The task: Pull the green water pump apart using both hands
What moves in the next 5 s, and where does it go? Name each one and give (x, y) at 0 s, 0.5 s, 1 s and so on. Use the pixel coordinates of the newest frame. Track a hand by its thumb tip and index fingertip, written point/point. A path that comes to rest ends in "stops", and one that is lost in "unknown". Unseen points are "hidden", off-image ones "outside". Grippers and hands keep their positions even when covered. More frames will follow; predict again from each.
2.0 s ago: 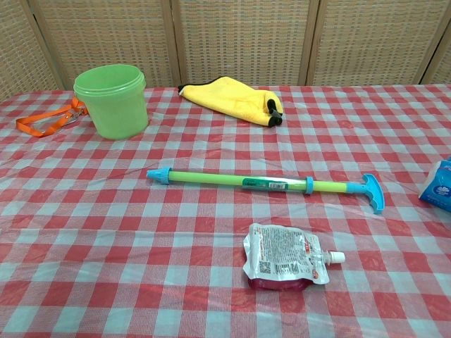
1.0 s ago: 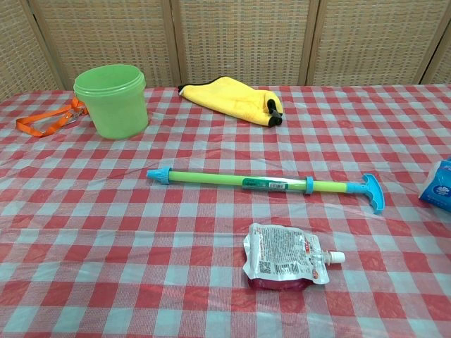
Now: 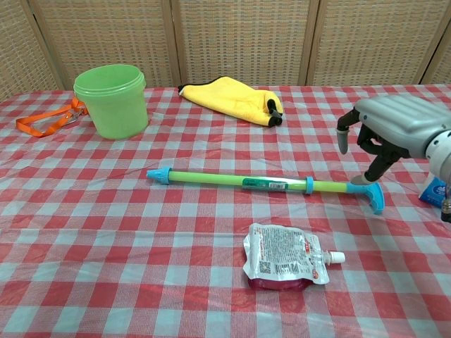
green and blue water pump: (268, 184) (268, 184) (268, 184) (268, 184) (262, 173) (255, 149) (250, 137) (247, 138) (252, 132) (245, 111) (249, 105)
left robot hand: outside outside outside outside outside outside outside (70, 118)/(92, 68) (103, 135)/(126, 89) (126, 140)/(142, 101) (143, 133)/(152, 101)
right robot hand: (352, 181)/(343, 152) (341, 189)/(335, 165) (341, 191)/(335, 172) (343, 193)/(338, 178) (338, 178)/(336, 164) (335, 150)/(334, 135) (334, 133)/(333, 118) (330, 123)/(328, 108) (333, 116)/(332, 101) (328, 104)/(329, 89) (334, 102)/(335, 87)

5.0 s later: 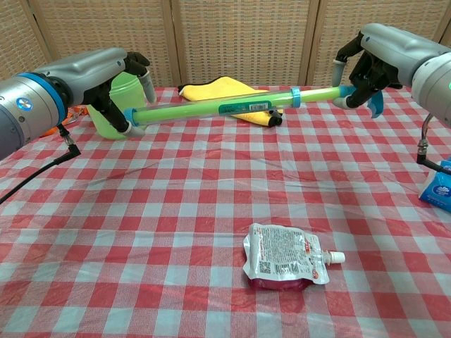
green and blue water pump: (249, 105) (252, 103) (254, 102) (255, 101) (257, 100) (257, 99) (255, 99) (251, 98) (245, 97) (240, 98) (240, 97)
left robot hand: (143, 133)/(152, 101) (147, 125)/(147, 96) (150, 122)/(154, 99) (152, 120)/(155, 99) (150, 121)/(151, 101) (142, 122)/(142, 103) (131, 121)/(132, 103) (116, 121)/(117, 102) (95, 122)/(97, 103) (75, 124)/(77, 104) (64, 124)/(67, 104)
right robot hand: (334, 102)/(335, 87) (338, 101)/(340, 85) (340, 100)/(341, 84) (341, 99)/(343, 83) (343, 98)/(346, 83) (347, 96)/(351, 81) (353, 95)/(357, 80) (360, 94)/(364, 79) (369, 92)/(374, 77) (381, 92)/(385, 76) (394, 91)/(399, 76)

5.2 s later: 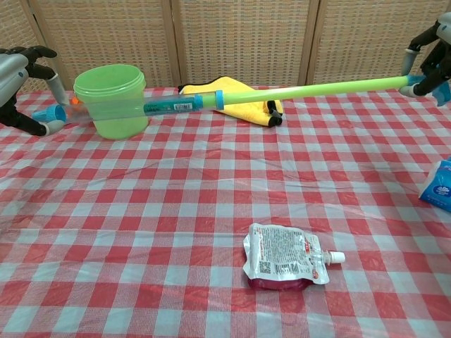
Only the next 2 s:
green and blue water pump: (242, 97) (258, 106) (280, 130) (278, 147) (272, 141)
left robot hand: (62, 124)/(65, 104) (62, 129)/(68, 98) (59, 135)/(70, 80) (37, 138)/(46, 73) (0, 144)/(3, 77)
right robot hand: (400, 90)/(405, 75) (410, 94)/(414, 78) (424, 111)/(424, 80) (443, 121)/(436, 63) (450, 100)/(442, 39)

